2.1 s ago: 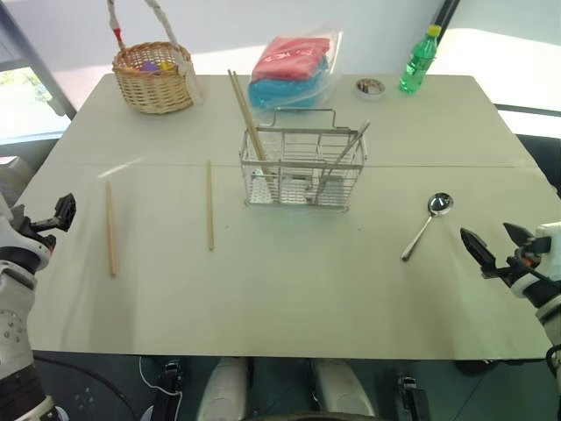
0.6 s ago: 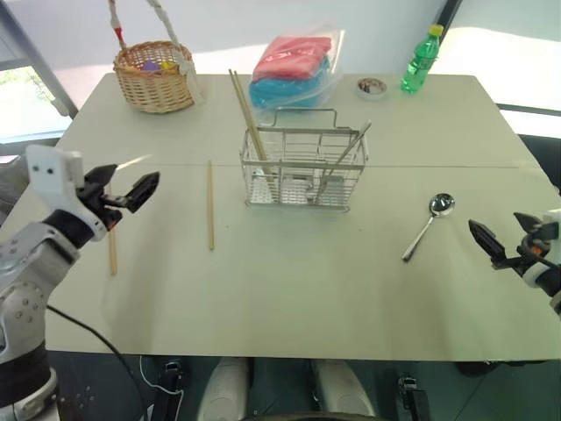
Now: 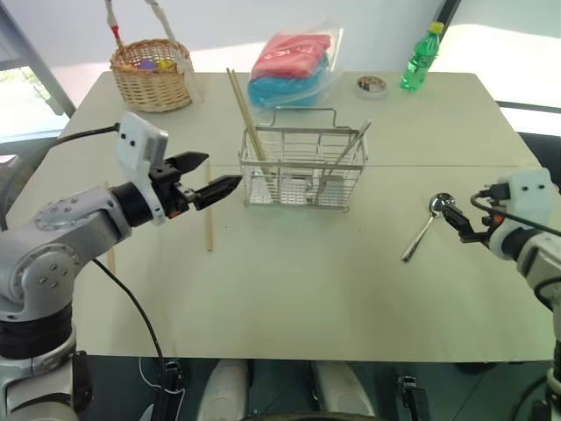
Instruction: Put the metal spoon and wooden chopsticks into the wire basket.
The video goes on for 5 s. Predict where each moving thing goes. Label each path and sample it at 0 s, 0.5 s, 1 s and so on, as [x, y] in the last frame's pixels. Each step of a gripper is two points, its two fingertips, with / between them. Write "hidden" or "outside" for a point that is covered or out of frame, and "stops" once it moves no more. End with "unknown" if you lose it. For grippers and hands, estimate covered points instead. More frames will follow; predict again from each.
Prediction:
metal spoon: [429, 225] [431, 225] [427, 223] [426, 224] [436, 224] [454, 188] [384, 75] [333, 82] [317, 118] [323, 156] [327, 158]
wooden chopstick: [110, 228] [107, 228] [103, 231] [97, 234] [96, 235] [100, 232] hidden hidden hidden [92, 234] [96, 232]
wooden chopstick: [209, 205] [208, 205] [204, 207] [199, 208] [197, 208] [198, 208] [191, 210] [191, 209] [192, 208] [194, 207] [197, 205]
left gripper: [242, 177]/[209, 155] [255, 182]/[225, 156] [261, 182]/[232, 156] [272, 205]/[251, 170] [281, 217]/[265, 177] [280, 208]/[263, 169] [278, 186]/[259, 150] [272, 174]/[249, 140] [264, 162]/[239, 128] [256, 147]/[227, 116] [163, 124]/[122, 121]
right gripper: [443, 207]/[487, 202] [430, 215]/[472, 211] [413, 213]/[454, 215] [418, 212]/[441, 214] [434, 211]/[441, 212] [452, 174]/[459, 174] [384, 55]/[391, 53] [330, 57]/[337, 56] [322, 68]/[341, 57] [346, 67]/[386, 39] [352, 219]/[366, 171]

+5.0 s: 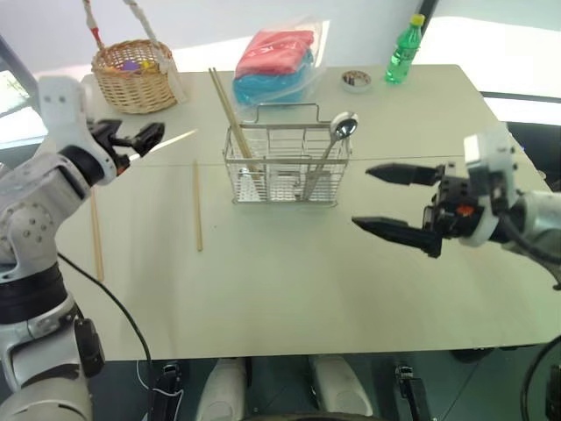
metal spoon: [327, 158] [337, 158] stops
wooden chopstick: [96, 232] [106, 225] [108, 225] [109, 225] [110, 225] [157, 170] [217, 101] [272, 55] [274, 53] [276, 50] [275, 82]
wooden chopstick: [197, 205] [206, 203] [206, 203] [205, 203] [205, 203] [206, 202] stops
left gripper: [163, 124]/[122, 121] [115, 204]/[63, 202] [114, 206]/[75, 205] [112, 209]/[89, 209] [110, 211]/[103, 212] [163, 147]/[156, 147] [228, 67]/[221, 65] [284, 21]/[277, 18] [287, 15]/[280, 13] [290, 10]/[283, 7] [285, 60]/[276, 56]
right gripper: [352, 219]/[366, 171] [343, 246]/[359, 202] [345, 241]/[362, 199] [347, 234]/[367, 194] [350, 226]/[373, 189] [351, 225]/[375, 187] [352, 223]/[377, 186] [353, 223]/[380, 186] [355, 218]/[383, 182] [356, 214]/[385, 179] [358, 211]/[387, 176]

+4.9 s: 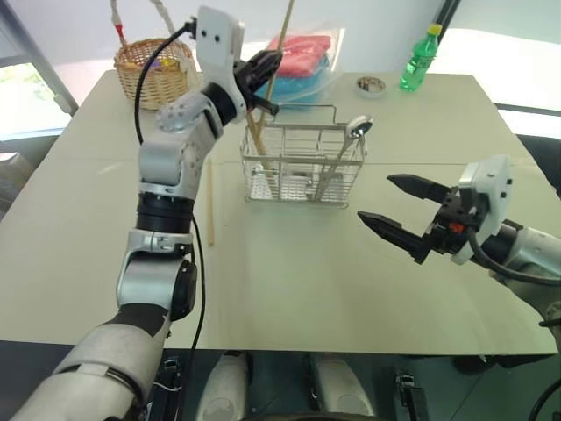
wooden chopstick: [274, 72] [277, 122] [285, 133] stops
wooden chopstick: [210, 201] [210, 201] [210, 201] [209, 202] [211, 201] [210, 201] [213, 199] [206, 190] [224, 102] [255, 54] [278, 77]
left gripper: [282, 54]/[276, 51] [295, 86]/[273, 76] [280, 46]/[239, 36] [171, 47]/[122, 57] [202, 140]/[160, 140] [227, 170]/[191, 172] [215, 180]/[207, 181] [209, 171]/[202, 171] outside [261, 1]/[254, 0] [285, 50]/[278, 48]
right gripper: [358, 211]/[387, 177] [358, 207]/[388, 172] [359, 206]/[389, 172] [354, 209]/[383, 175] [354, 209]/[383, 176] [353, 214]/[381, 181] [353, 214]/[381, 181] [352, 226]/[379, 192] [359, 225]/[386, 192] [366, 222]/[395, 189] [366, 223]/[396, 189]

